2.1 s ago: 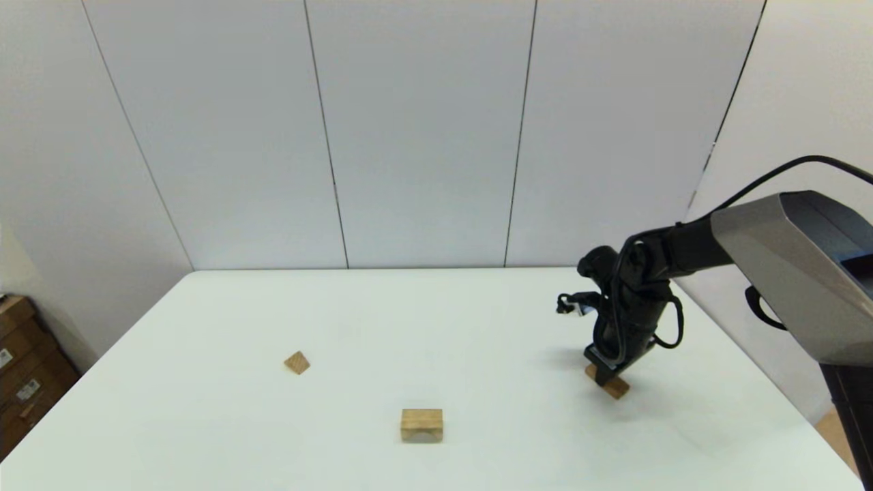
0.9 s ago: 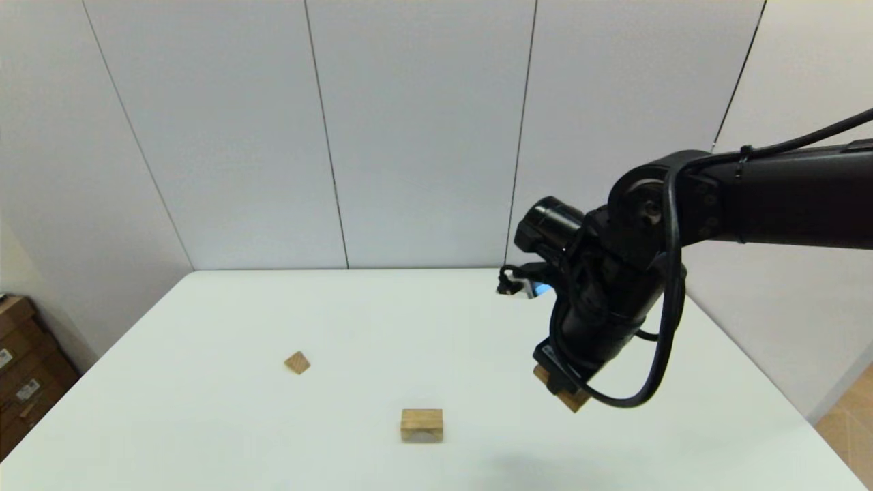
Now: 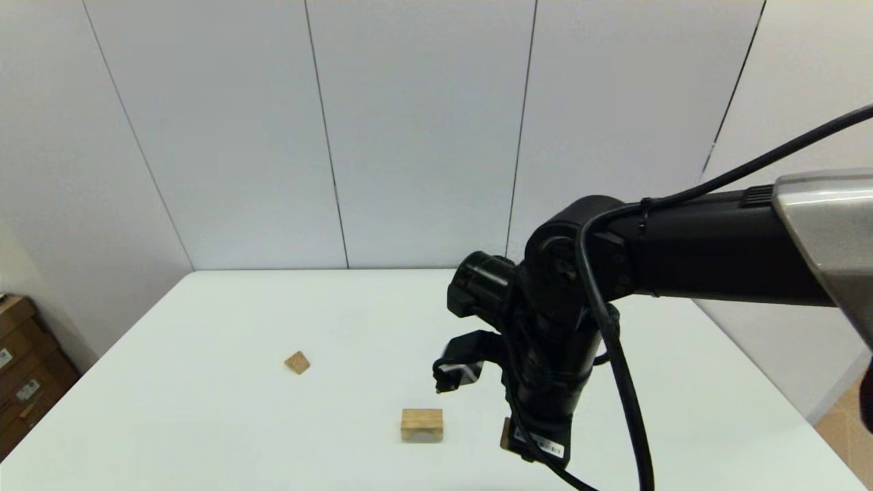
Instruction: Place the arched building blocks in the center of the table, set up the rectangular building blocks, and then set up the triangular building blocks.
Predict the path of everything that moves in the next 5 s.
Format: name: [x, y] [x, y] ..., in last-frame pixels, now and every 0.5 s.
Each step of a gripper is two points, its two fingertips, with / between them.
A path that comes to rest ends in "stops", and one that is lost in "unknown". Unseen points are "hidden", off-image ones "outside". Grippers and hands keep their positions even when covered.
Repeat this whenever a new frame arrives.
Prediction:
rectangular wooden block: [532, 439] [476, 424] [455, 430] [442, 423] [430, 415] [421, 409] [423, 413] stops
robot's right gripper: [529, 449]/[532, 431] [473, 427]/[477, 410] [453, 435]/[456, 418] [423, 417]/[426, 401] [419, 414]/[420, 398] [419, 412]/[419, 396] [422, 414]/[421, 398] stops

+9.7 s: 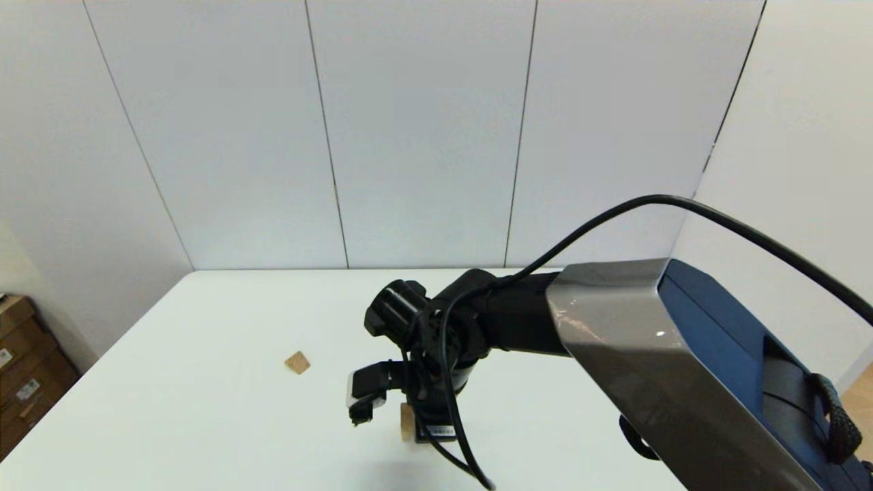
robot's right gripper: [424, 418]/[423, 403] [424, 418]/[423, 403] [425, 417]/[424, 402] [426, 424]/[424, 395] [420, 433]/[417, 379] [415, 408]/[417, 340] [481, 360]/[496, 279] [652, 356]/[672, 266] [777, 399]/[818, 306] [850, 440]/outside outside

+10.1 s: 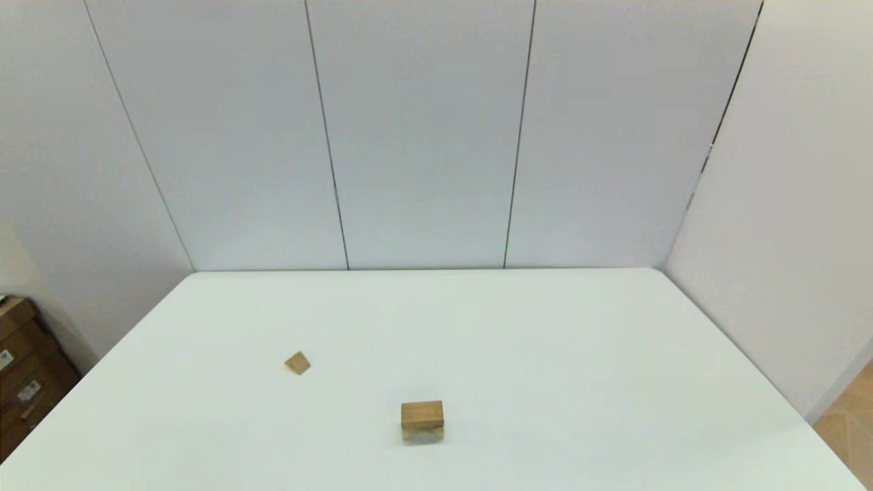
robot's left gripper: outside outside outside outside outside outside outside/[75, 314] [135, 267]/[211, 264] [209, 297]/[269, 296] [214, 327]/[274, 329] [240, 334]/[300, 325]

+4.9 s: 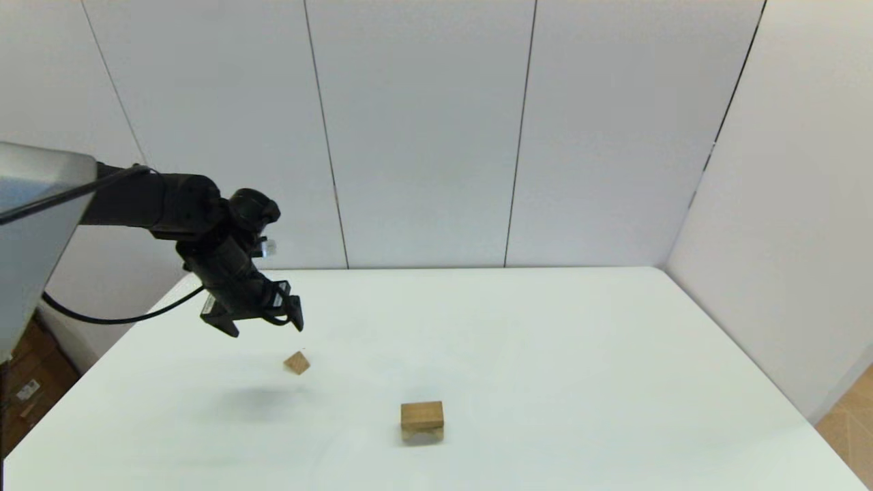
triangular wooden block: [297, 363] [297, 363] [297, 363] [297, 363] [297, 363] [297, 363] [297, 363] [297, 363] [294, 367] [285, 358] [274, 342]
robot's left gripper: [237, 333]/[297, 327] [247, 360]/[305, 336] [253, 378]/[305, 343] [260, 382]/[308, 345] [266, 381]/[311, 344] [265, 381]/[308, 344] [265, 382]/[309, 346] [272, 377]/[303, 350] [284, 368]/[293, 360] [281, 357]/[291, 349] [264, 337]/[277, 335]

